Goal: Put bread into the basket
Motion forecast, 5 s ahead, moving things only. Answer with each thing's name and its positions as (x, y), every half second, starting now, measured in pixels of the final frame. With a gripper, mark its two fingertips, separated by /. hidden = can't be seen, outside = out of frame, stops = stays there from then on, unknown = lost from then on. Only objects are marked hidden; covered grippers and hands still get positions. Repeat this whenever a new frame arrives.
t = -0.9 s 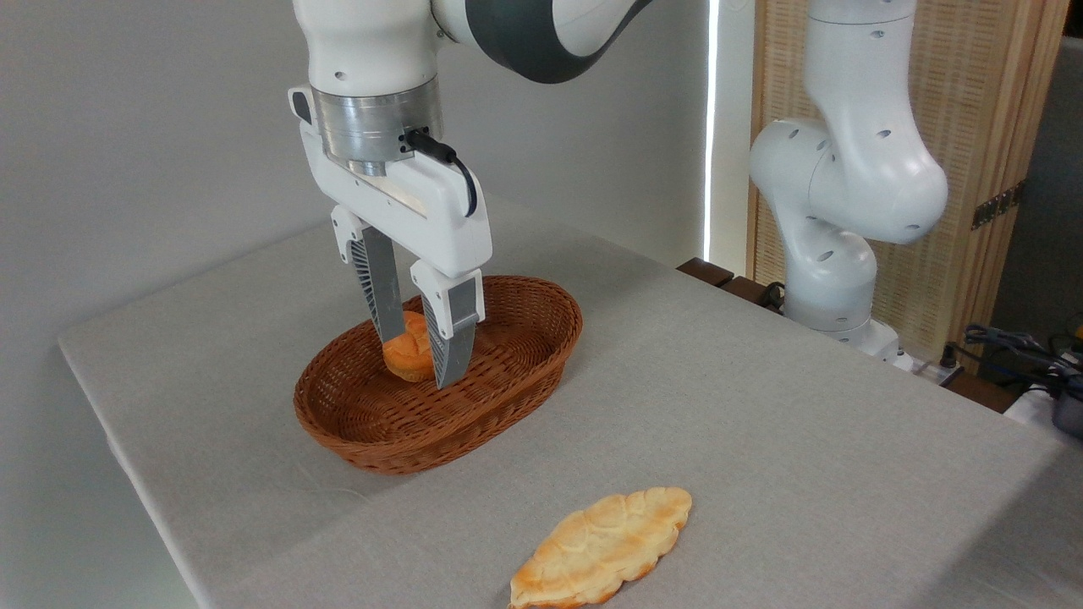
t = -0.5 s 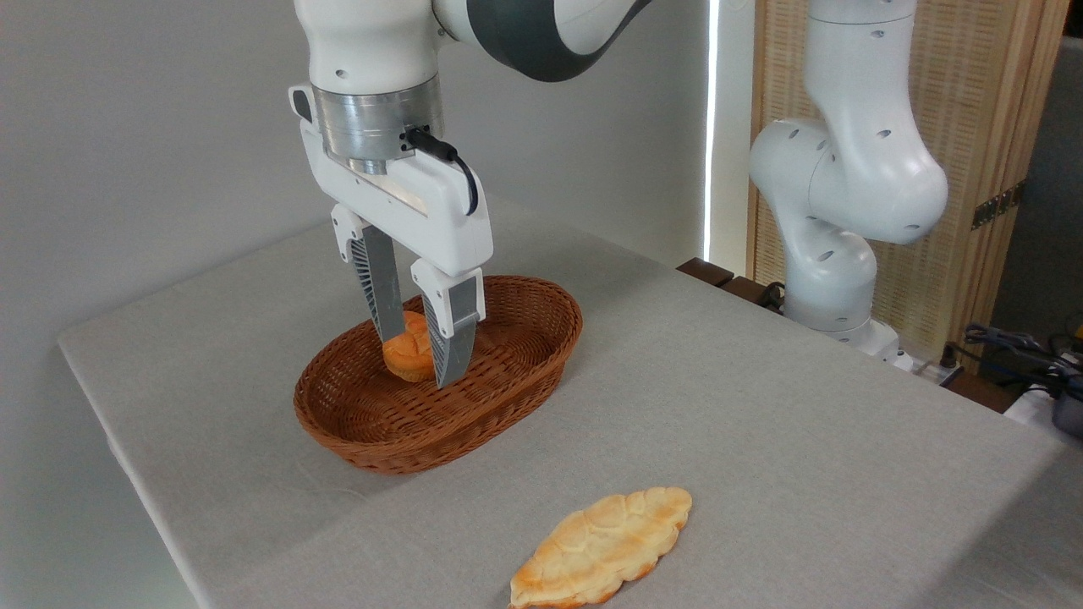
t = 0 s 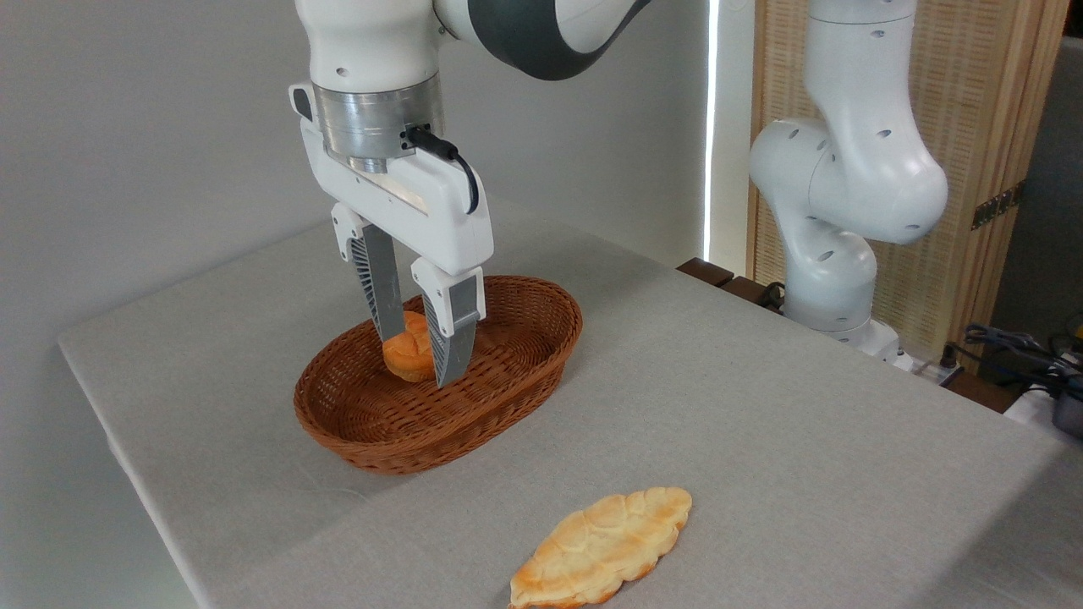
long flat golden bread: (601, 548) (601, 548) (601, 548) (601, 548) (601, 548) (601, 548) (601, 548) (601, 548) (601, 548) (601, 548) (575, 528)
robot gripper: (393, 337)/(450, 384) (393, 337)/(450, 384) (393, 336)/(450, 384) (393, 335)/(450, 382) (393, 335)/(450, 382) (393, 335)/(450, 382) (403, 332)/(462, 379) (464, 377)/(525, 423) (525, 462)/(592, 516) (553, 502)/(614, 556) (547, 505)/(600, 557)

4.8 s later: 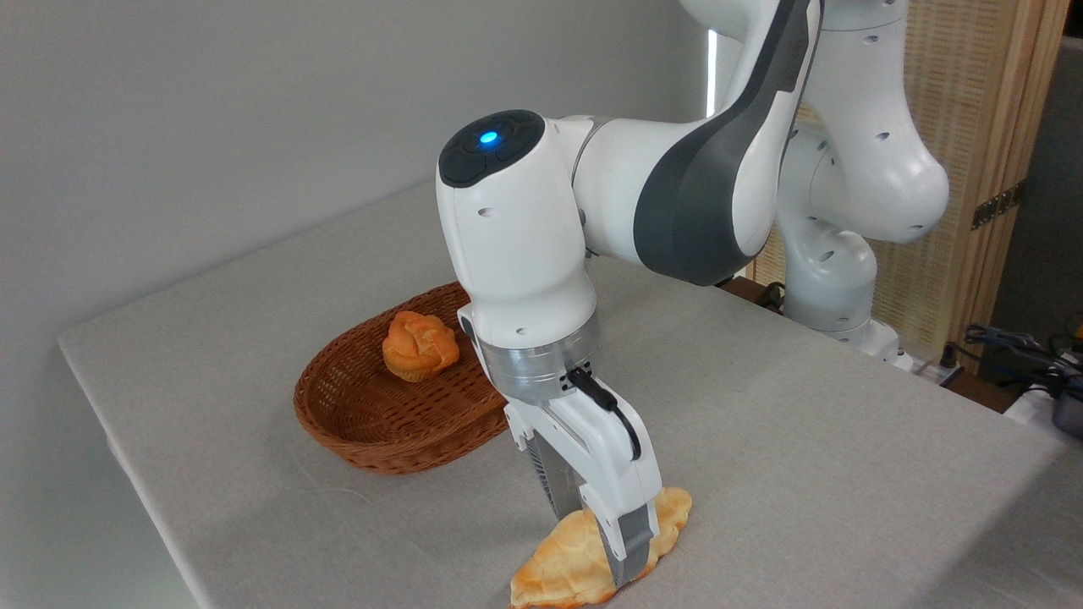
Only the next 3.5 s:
long flat golden bread: (601, 548) (536, 498) (472, 448) (429, 392) (423, 348) (436, 376) stops
robot gripper: (570, 526)/(628, 580) (512, 474)/(559, 522) (454, 422)/(491, 464) (415, 370)/(445, 405) (406, 331)/(436, 358) (404, 332)/(440, 367) (391, 334)/(444, 372) (388, 335)/(445, 379)

